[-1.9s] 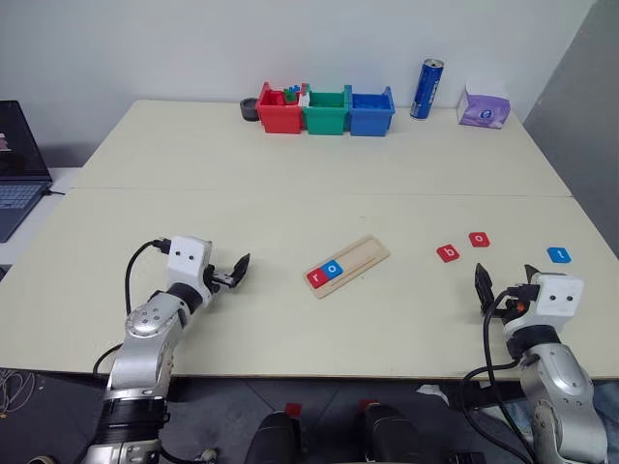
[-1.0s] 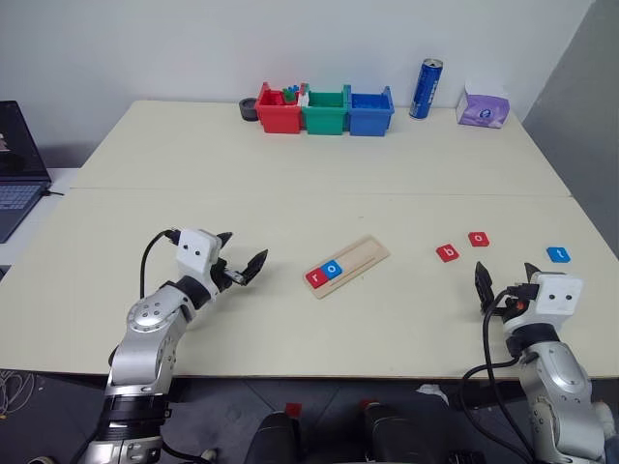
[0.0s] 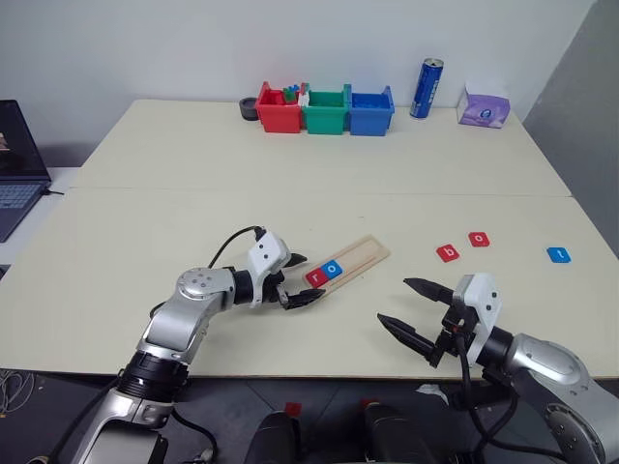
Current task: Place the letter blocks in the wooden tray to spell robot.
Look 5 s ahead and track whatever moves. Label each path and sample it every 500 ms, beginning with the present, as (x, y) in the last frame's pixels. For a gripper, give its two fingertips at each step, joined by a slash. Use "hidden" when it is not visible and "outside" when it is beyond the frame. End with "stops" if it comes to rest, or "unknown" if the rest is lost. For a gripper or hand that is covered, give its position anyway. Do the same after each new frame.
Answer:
wooden tray: (346, 266) (347, 264) (348, 264) (348, 265) (364, 299) (383, 320) (390, 316) (396, 312) stops
red letter r block: (317, 277) (318, 276) (319, 276) (319, 276) (329, 300) (344, 315) (350, 310) (356, 306) stops
blue letter o block: (332, 269) (333, 268) (333, 268) (334, 268) (347, 297) (364, 315) (370, 311) (376, 307) stops
left gripper: (326, 290)/(308, 259) (331, 287)/(311, 256) (332, 291)/(313, 260) (334, 294)/(314, 263) (337, 322)/(330, 287) (348, 338)/(348, 300) (354, 334)/(354, 297) (361, 330)/(360, 293) (348, 325)/(347, 284) (331, 325)/(327, 282) (319, 333)/(314, 287)
right gripper: (376, 314)/(402, 280) (374, 324)/(399, 288) (373, 326)/(398, 290) (371, 328)/(397, 292) (405, 339)/(430, 303) (431, 356)/(455, 318) (429, 356)/(453, 317) (427, 356)/(452, 316) (423, 334)/(449, 298) (429, 267)/(462, 252) (434, 257)/(458, 247)

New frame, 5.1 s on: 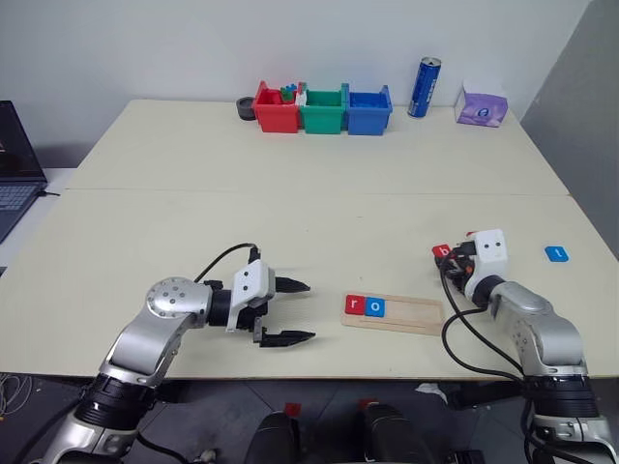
red letter b block: (443, 252) (464, 288) (465, 300) (465, 300) (467, 301) (439, 301) (410, 301) (398, 306) stops
right gripper: (435, 258)/(457, 248) (455, 295)/(477, 289) (452, 306)/(481, 299) (450, 308)/(477, 276) (458, 320)/(465, 282) (433, 317)/(437, 286) (407, 314)/(410, 290) (395, 316)/(397, 295) (396, 322)/(398, 293) (394, 328)/(396, 291) (389, 325)/(392, 299)

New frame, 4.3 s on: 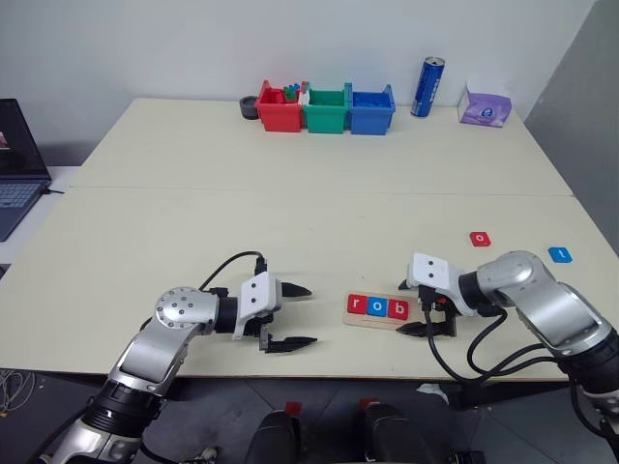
red letter o block: (479, 239) (479, 239) (479, 239) (479, 239) (479, 239) (479, 239) (477, 238) (474, 287) (470, 304) stops
right gripper: (396, 330)/(398, 288) (391, 327)/(393, 296) (387, 323)/(389, 304) (383, 321)/(386, 310) (407, 282)/(425, 268) (443, 246)/(477, 237) (463, 240)/(489, 237) (463, 289)/(487, 287) (453, 297)/(486, 300) (454, 304)/(481, 297) (457, 315)/(475, 293)

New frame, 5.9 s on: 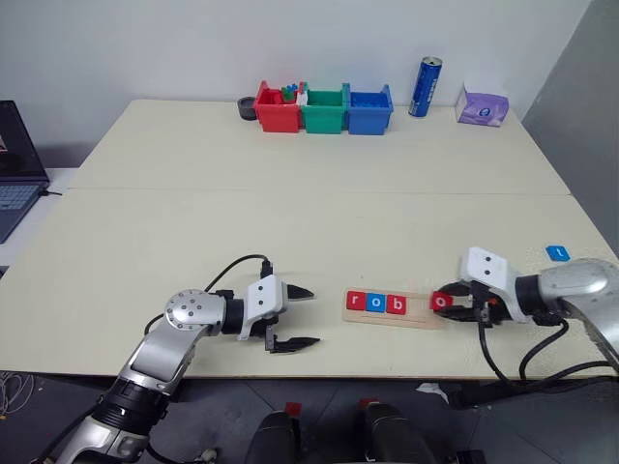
red letter o block: (441, 301) (417, 303) (418, 306) (420, 309) (420, 310) (416, 308) (412, 307) (408, 306) stops
right gripper: (433, 311)/(437, 291) (410, 313)/(413, 293) (412, 317)/(414, 291) (414, 315)/(418, 283) (421, 309)/(426, 287) (426, 310)/(427, 306) (422, 305)/(424, 300) (420, 296)/(423, 290) (458, 269)/(470, 259) (501, 261)/(520, 254) (545, 253)/(570, 249)

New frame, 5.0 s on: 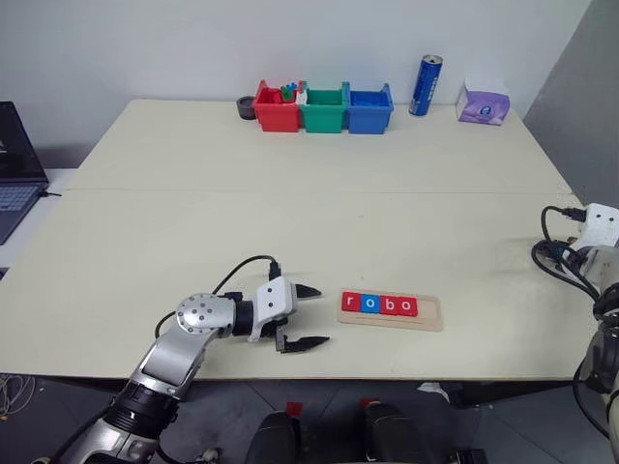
blue letter t block: (557, 252) (486, 279) (465, 295) (467, 300) (468, 300) (466, 299) (446, 302) (428, 306) stops
left gripper: (330, 338)/(322, 293) (328, 341)/(321, 295) (328, 339)/(320, 294) (326, 324)/(315, 281) stops
right gripper: (545, 253)/(570, 249) (475, 284)/(499, 280) (451, 297)/(479, 296) (453, 283)/(490, 273) (457, 295)/(480, 278) (460, 309)/(468, 290) (443, 312)/(449, 292) (426, 317)/(429, 295) (426, 320)/(428, 298) (424, 320)/(426, 293) (426, 325)/(429, 295)

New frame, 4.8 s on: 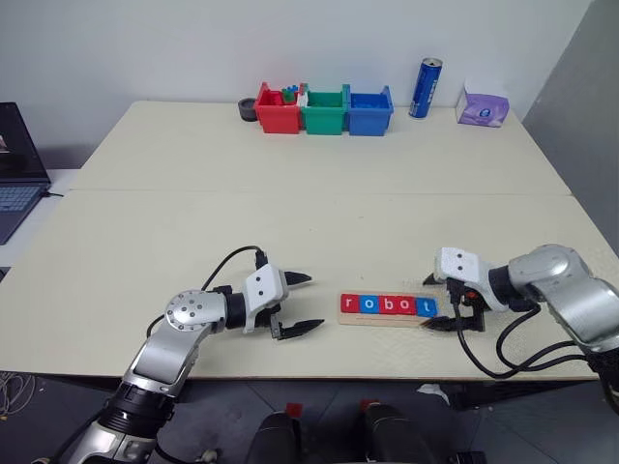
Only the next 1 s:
right gripper: (420, 325)/(423, 283) (435, 325)/(438, 312) (433, 316)/(435, 312)

